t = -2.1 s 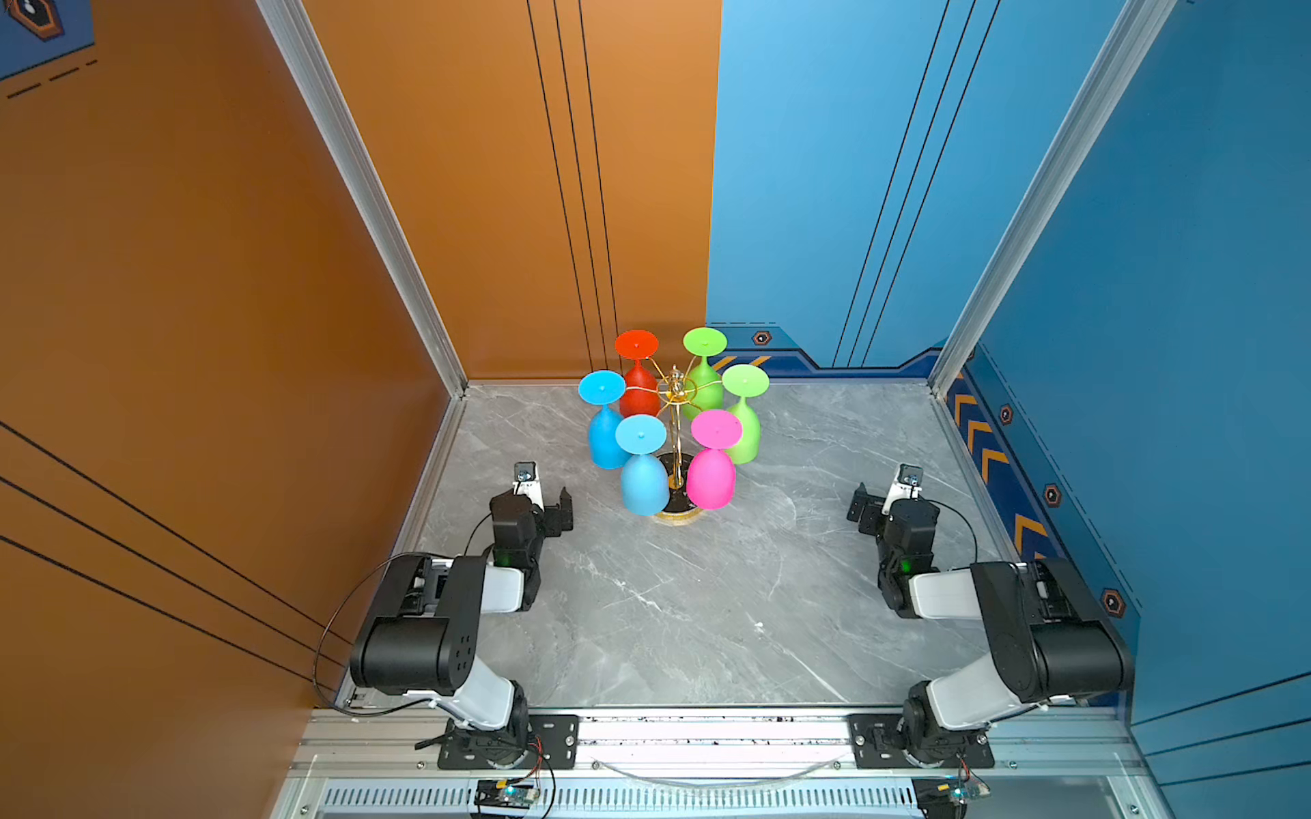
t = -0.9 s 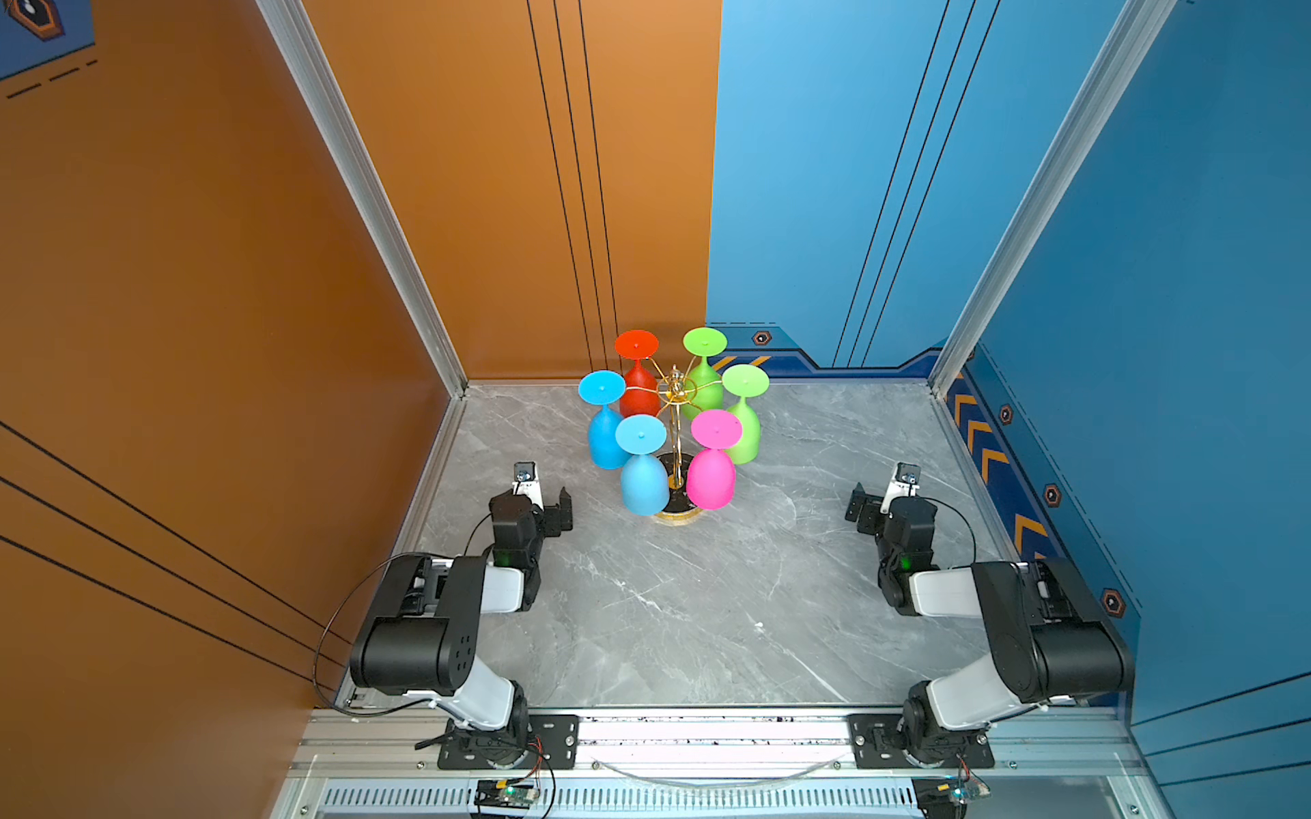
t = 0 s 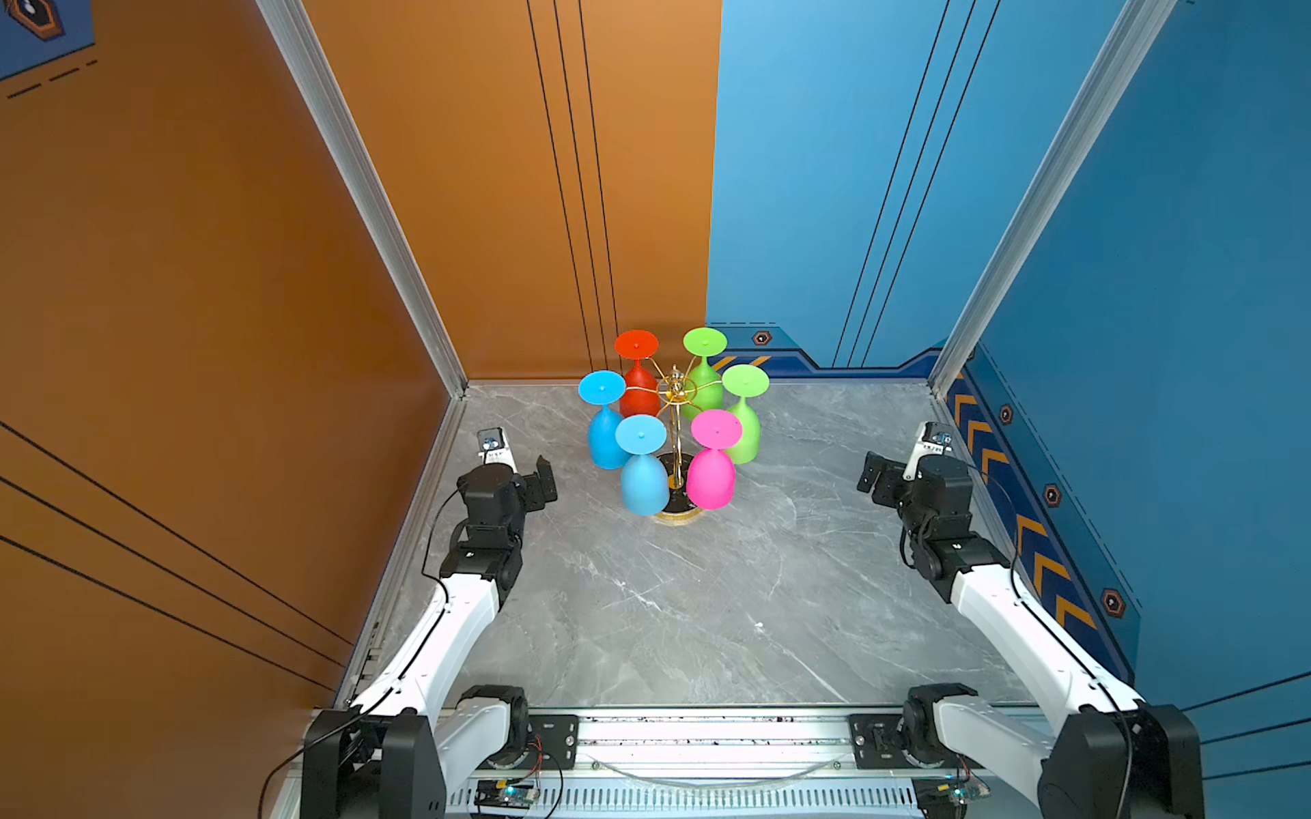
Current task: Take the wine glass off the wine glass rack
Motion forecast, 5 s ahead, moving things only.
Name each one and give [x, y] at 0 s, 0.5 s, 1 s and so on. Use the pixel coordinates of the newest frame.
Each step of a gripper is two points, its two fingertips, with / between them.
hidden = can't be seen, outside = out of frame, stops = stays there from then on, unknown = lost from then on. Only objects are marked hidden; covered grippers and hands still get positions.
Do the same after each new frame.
pink wine glass: [713, 463] [713, 463] [713, 463] [713, 463] [713, 463] [713, 463] [713, 463] [712, 461] [714, 454] [717, 444] [712, 435]
robot's left gripper: [485, 469]/[541, 459] [484, 468]/[542, 459] [499, 477]/[557, 475] [520, 478]/[575, 482] [529, 479]/[582, 485] stops
robot's right gripper: [869, 455]/[924, 468] [857, 462]/[908, 475] [841, 456]/[878, 468] [775, 457]/[798, 463] [749, 436]/[764, 442] [738, 424]/[749, 430] [730, 421]/[739, 427] [731, 423]/[737, 426] [733, 423]/[734, 423] [731, 419]/[731, 419] [733, 405]/[734, 406]

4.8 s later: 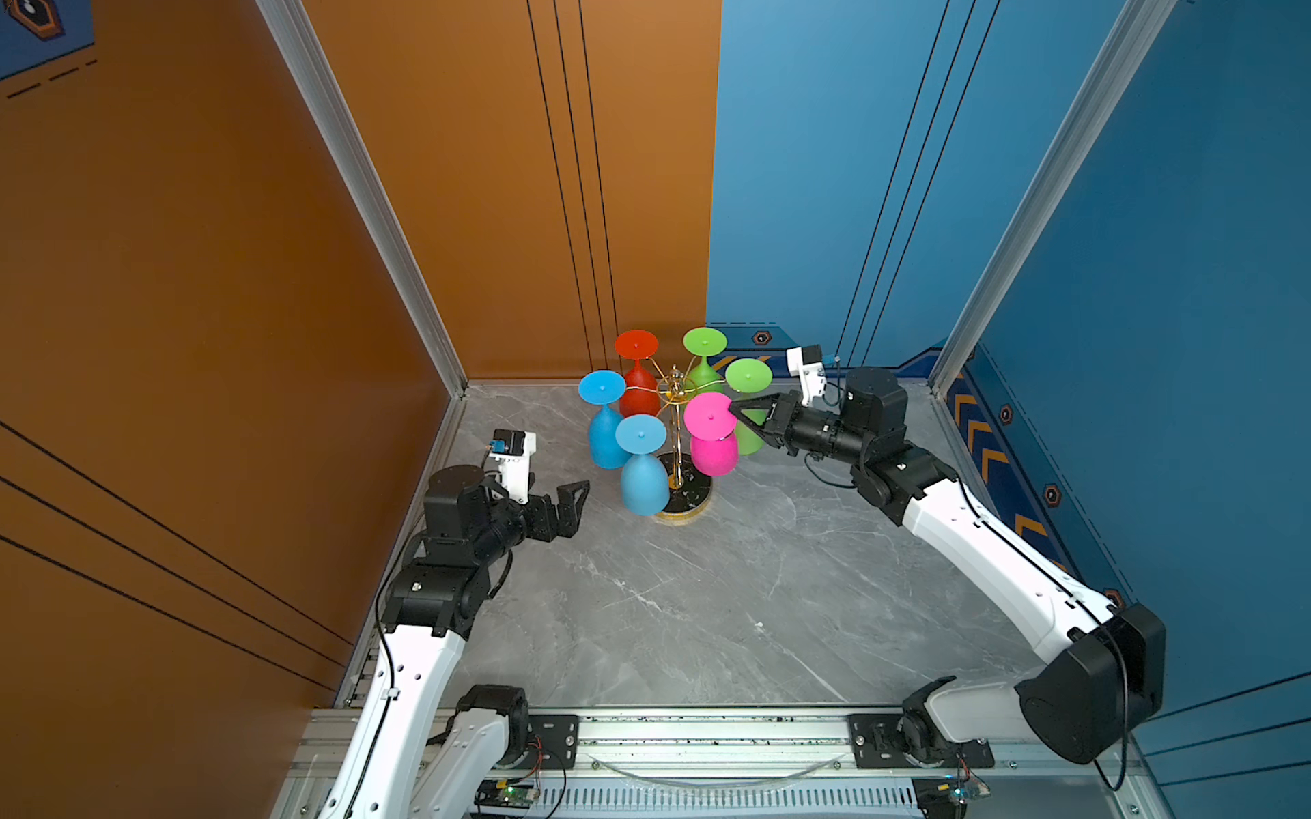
pink wine glass: [713, 434] [711, 436] [706, 432] [701, 428] [701, 446] [705, 469] [715, 500] [712, 521] [707, 532] [702, 542] [704, 549]
robot's left gripper: [535, 477]/[587, 485] [535, 476]/[587, 485] [535, 476]/[587, 485] [535, 476]/[587, 485] [534, 479]/[587, 488] [571, 494]/[612, 509] [606, 509]/[631, 525] [666, 551]/[676, 572] [685, 559]/[689, 566] [690, 564]/[690, 565] [686, 592]/[687, 594]
robot's right gripper: [731, 407]/[732, 407] [732, 405]/[732, 405] [724, 395]/[724, 396] [719, 397]/[720, 398] [712, 406]/[712, 406] [719, 431]/[720, 431] [730, 480]/[731, 480] [714, 529]/[714, 528] [711, 536]/[711, 535] [714, 547]/[718, 538] [743, 518]/[762, 500]

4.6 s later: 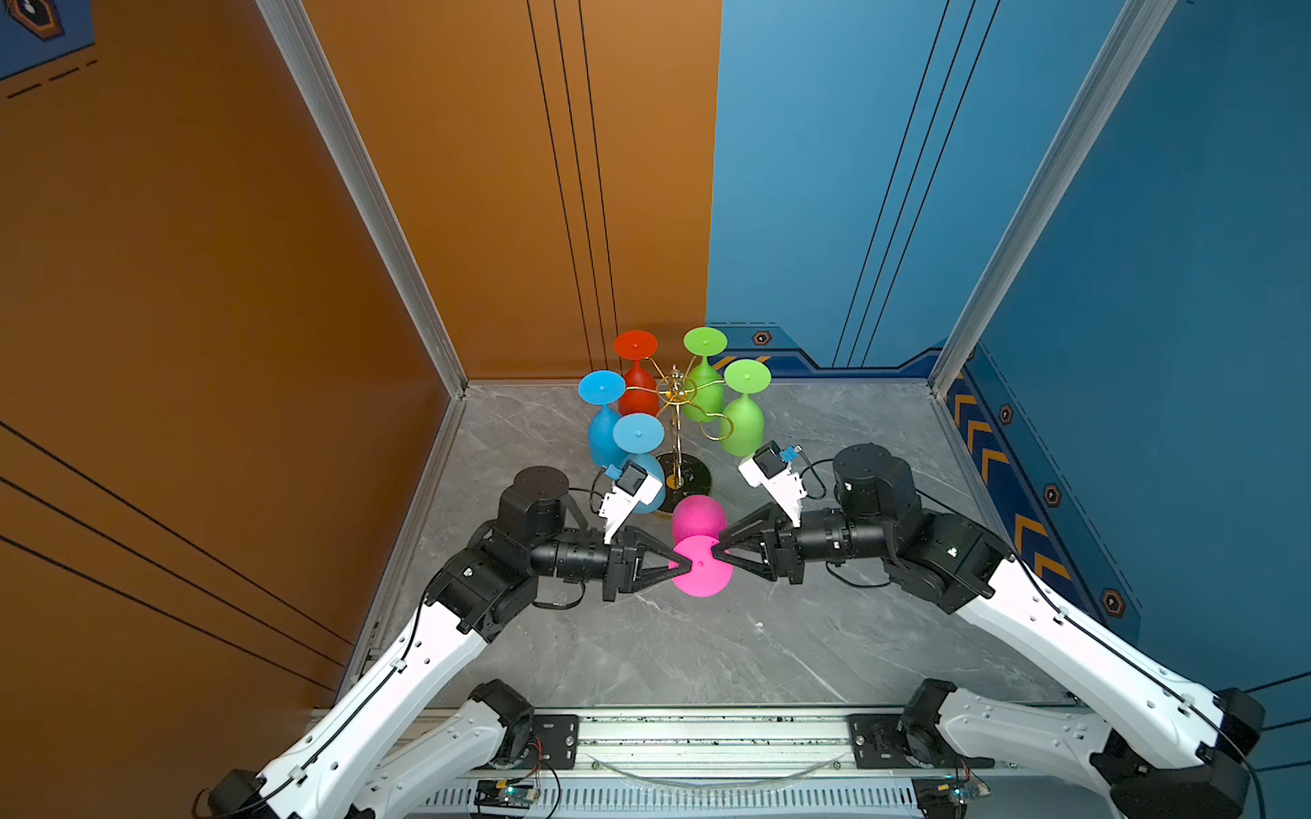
pink wine glass: [701, 545] [705, 550] [708, 556] [710, 558] [707, 557] [706, 555] [706, 553] [715, 548] [731, 541] [747, 534] [785, 506]
robot's left gripper: [689, 566]/[690, 567] [686, 597]/[687, 600] [698, 630]/[699, 633] [696, 633]/[696, 636] [684, 620]/[683, 623] [673, 610]/[673, 612] [668, 603]/[667, 604] [666, 601]/[665, 602] [668, 592]/[663, 606] [658, 577]/[662, 629] [626, 535]/[665, 590]
robot's right gripper: [714, 551]/[721, 538] [750, 507]/[771, 494] [754, 503]/[782, 502] [753, 503]/[780, 504] [745, 509]/[769, 510] [737, 515]/[758, 515] [733, 521]/[747, 521] [736, 525]/[738, 525] [739, 527]/[740, 527] [769, 512]/[771, 512] [822, 487]/[823, 487]

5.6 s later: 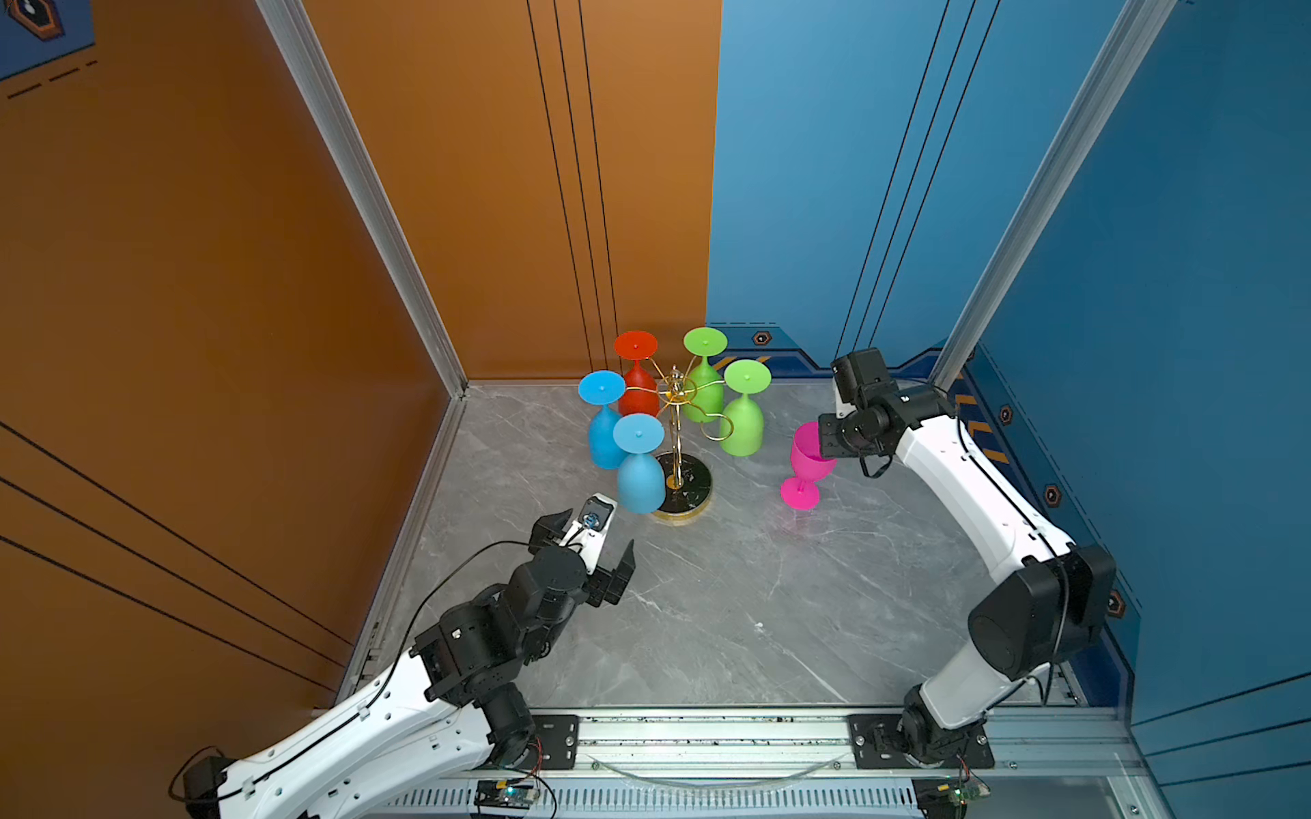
pink wine glass: [809, 461] [801, 427] [789, 418] stops
robot's left gripper: [573, 512]/[630, 542] [531, 516]/[592, 526] stops
robot's right gripper: [838, 441]/[839, 441] [829, 407]/[830, 407] [813, 399]/[814, 399] [806, 398]/[808, 399] [799, 400]/[805, 400] [791, 398]/[809, 399] [794, 370]/[831, 374] [785, 369]/[812, 381] [774, 360]/[787, 374] [766, 366]/[776, 378] [761, 374]/[767, 382]

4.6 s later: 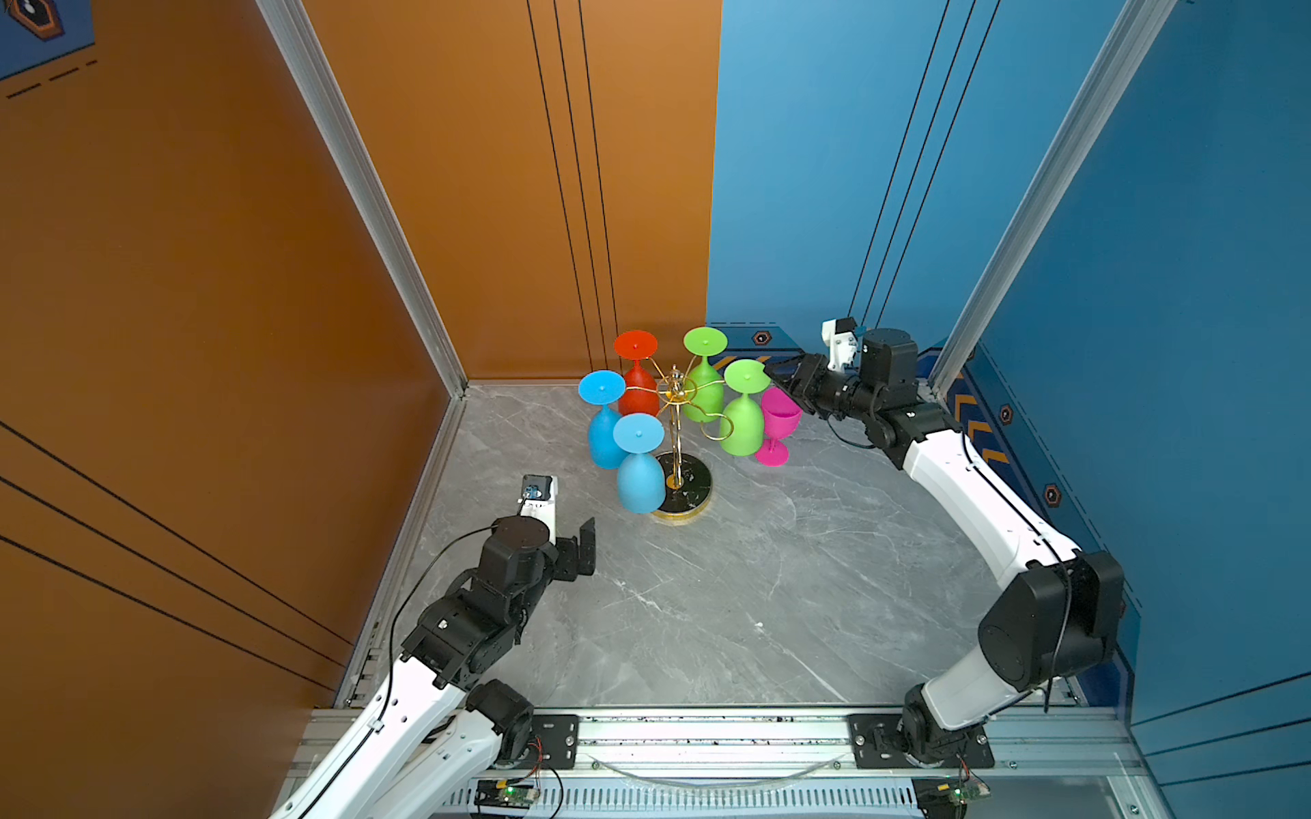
green wine glass: [744, 409] [744, 406] [744, 403] [740, 401] [730, 403] [721, 405] [728, 412] [745, 432] [754, 474] [726, 530] [705, 535]
robot's left gripper: [531, 515]/[591, 521] [531, 515]/[591, 521] [531, 515]/[591, 521] [530, 515]/[590, 521] [531, 515]/[591, 521] [532, 515]/[591, 522] [542, 517]/[600, 526] [569, 514]/[622, 534] [617, 521]/[658, 543] [658, 521]/[680, 541] [674, 536]/[685, 547]
robot's right gripper: [766, 368]/[775, 378] [761, 375]/[765, 382] [759, 372]/[759, 373] [750, 376]/[750, 377] [743, 376]/[743, 376] [732, 381]/[733, 382] [743, 383]/[744, 384] [758, 412]/[759, 412] [770, 465]/[771, 465] [738, 533]/[738, 532] [714, 539]/[715, 538]

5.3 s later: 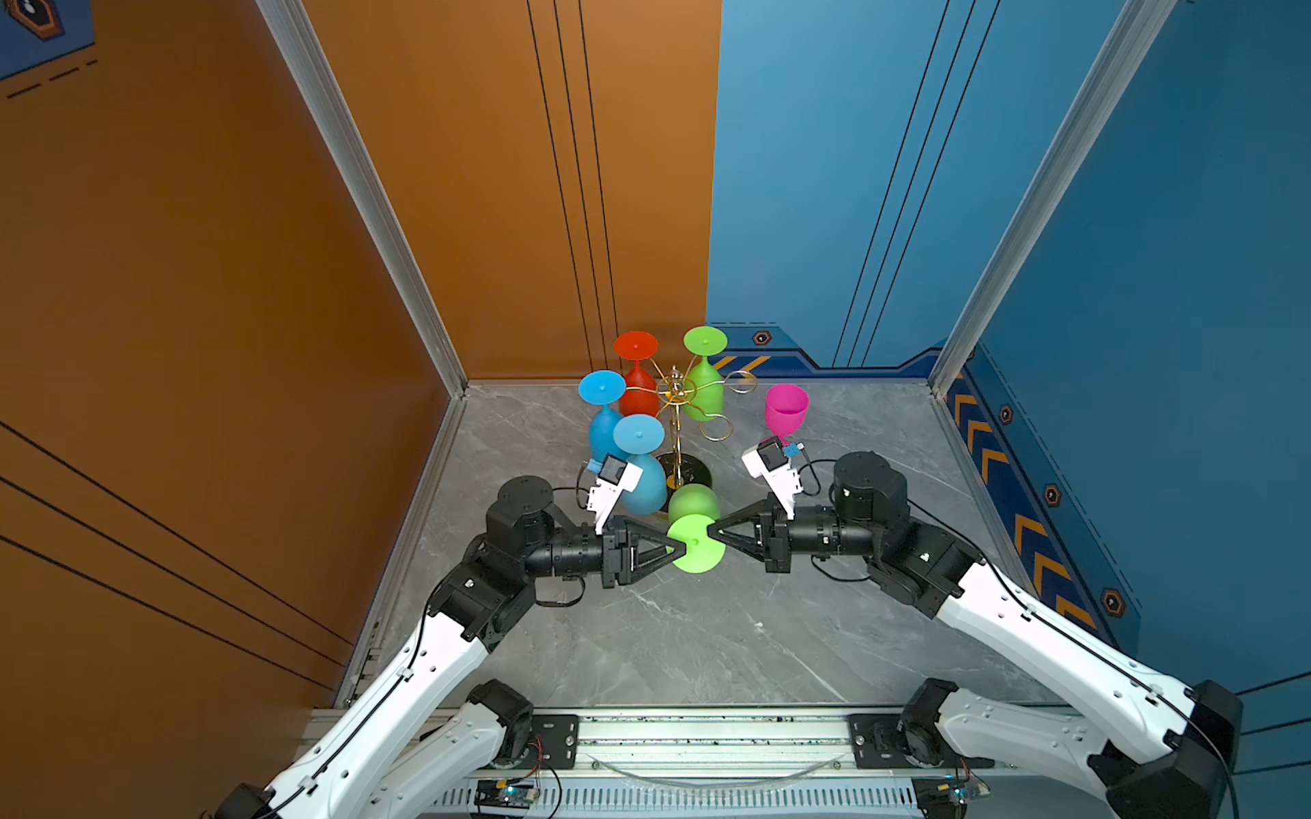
green wine glass: [694, 528] [692, 530] [692, 537] [689, 543] [687, 546] [694, 546] [702, 557] [699, 549] stops
robot's left gripper: [678, 541]/[684, 548] [680, 548]/[681, 549] [681, 556]/[681, 557] [683, 584]/[684, 587] [681, 606]/[682, 609] [680, 620]/[680, 623] [669, 617]/[668, 620] [660, 605]/[659, 608] [653, 596]/[652, 598] [646, 593]/[645, 595] [646, 588]/[641, 598]
robot's right gripper: [709, 530]/[709, 530] [707, 529]/[708, 528] [713, 532]/[722, 515] [752, 494]/[769, 488] [760, 491]/[780, 495] [755, 492]/[776, 499] [745, 492]/[767, 497] [729, 505]/[748, 506] [720, 513]/[732, 512] stops

